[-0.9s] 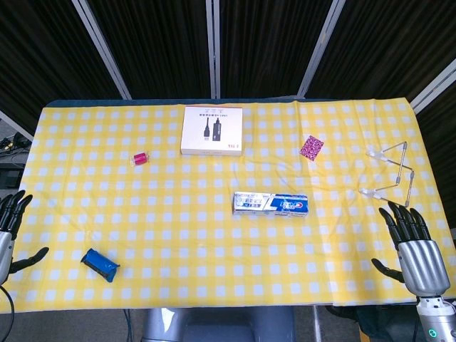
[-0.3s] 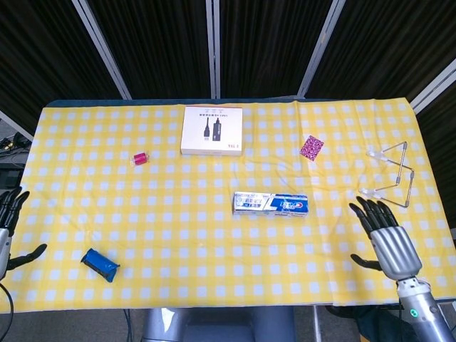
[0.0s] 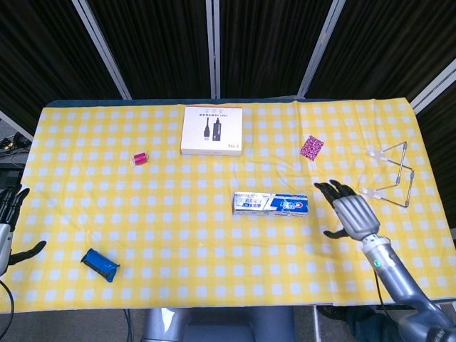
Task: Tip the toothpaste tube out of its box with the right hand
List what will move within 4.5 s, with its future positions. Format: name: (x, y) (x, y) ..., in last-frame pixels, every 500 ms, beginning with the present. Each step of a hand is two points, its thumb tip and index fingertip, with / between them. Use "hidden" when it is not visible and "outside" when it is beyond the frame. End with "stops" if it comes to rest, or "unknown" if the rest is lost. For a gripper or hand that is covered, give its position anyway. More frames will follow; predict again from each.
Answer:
blue and white toothpaste box: (271, 204) (271, 204) (271, 203) (270, 201) (279, 189) (296, 171) (310, 160) (307, 176) (291, 204) (285, 213)
toothpaste tube: hidden hidden hidden hidden hidden hidden (247, 180) (240, 166) stops
right robot hand: (325, 232)/(315, 185) (289, 217)/(278, 176) (281, 212)/(274, 187) (281, 209)/(275, 187) (294, 199)/(284, 175) (302, 186)/(290, 169) (307, 179)/(297, 169) (312, 190)/(301, 173) (311, 216)/(298, 184) (316, 227)/(299, 185)

